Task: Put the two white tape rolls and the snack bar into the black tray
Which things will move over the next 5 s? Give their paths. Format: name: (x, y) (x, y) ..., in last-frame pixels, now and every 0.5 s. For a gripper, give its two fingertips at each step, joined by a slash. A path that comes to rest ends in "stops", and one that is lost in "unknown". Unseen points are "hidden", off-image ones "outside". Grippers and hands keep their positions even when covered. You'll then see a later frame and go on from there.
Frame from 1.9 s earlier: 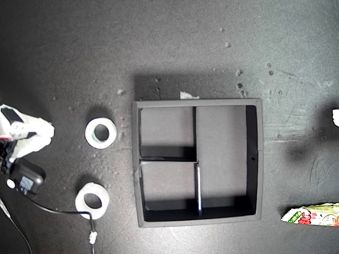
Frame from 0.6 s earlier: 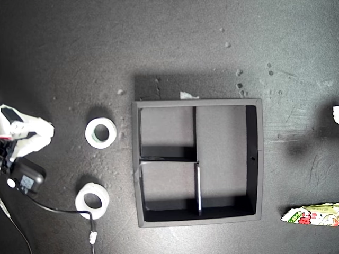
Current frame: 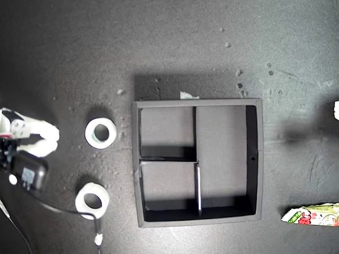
small white tape roll: (101, 133) (101, 133) (101, 133) (100, 133) (104, 131) (117, 126) (152, 162) (171, 192) (174, 201) (171, 200) (168, 198)
green wrapped snack bar: (333, 215) (333, 215) (333, 215) (333, 215) (333, 215) (333, 215) (333, 215) (333, 215) (334, 208) (335, 196) (337, 184)
left gripper: (58, 133)/(56, 145) (83, 120)/(73, 150) (95, 131)/(83, 146) (102, 135)/(88, 142) (104, 131)/(90, 138) (113, 127)/(99, 133) (152, 162)/(138, 165) (170, 192)/(157, 191) (162, 196)/(150, 195) (143, 189)/(130, 191) (123, 181)/(110, 186)
right gripper: (335, 105)/(335, 114) (326, 107)/(325, 117) (323, 104)/(322, 114) (320, 102)/(318, 116) (317, 101)/(316, 122) outside (315, 142)/(319, 192) (318, 182)/(323, 216) (322, 195)/(326, 220) (326, 185)/(327, 208) (329, 175)/(327, 196)

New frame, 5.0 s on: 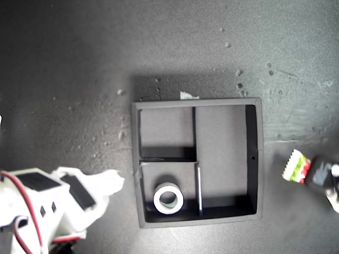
small white tape roll: (168, 198) (168, 198) (168, 198) (168, 198) (170, 196) (173, 191) (176, 187) stops
large white tape roll: (92, 201) (92, 201) (92, 201) (91, 200) (104, 184) (141, 149) (171, 121) (179, 123) (187, 125) (194, 126) (194, 126)
green wrapped snack bar: (337, 184) (331, 132) (318, 121) (287, 135) (255, 142) (248, 147) (242, 151) stops
black divided tray: (198, 162) (198, 162) (198, 162) (198, 162) (201, 161) (208, 157) (214, 155) stops
left gripper: (123, 181)/(110, 186) (95, 198)/(88, 205) (89, 201)/(83, 213) (93, 197)/(86, 212) (104, 182)/(97, 194) (138, 148)/(127, 157) (156, 120)/(143, 127) (118, 115)/(107, 125) (79, 110)/(72, 123) (47, 109)/(44, 123) (52, 121)/(49, 133)
right gripper: (329, 175)/(327, 196) (317, 118)/(317, 145) (301, 111)/(309, 134) (270, 133)/(285, 146) (232, 139)/(252, 151) (219, 130)/(248, 153) (208, 122)/(245, 155) outside outside outside (334, 121)/(333, 130)

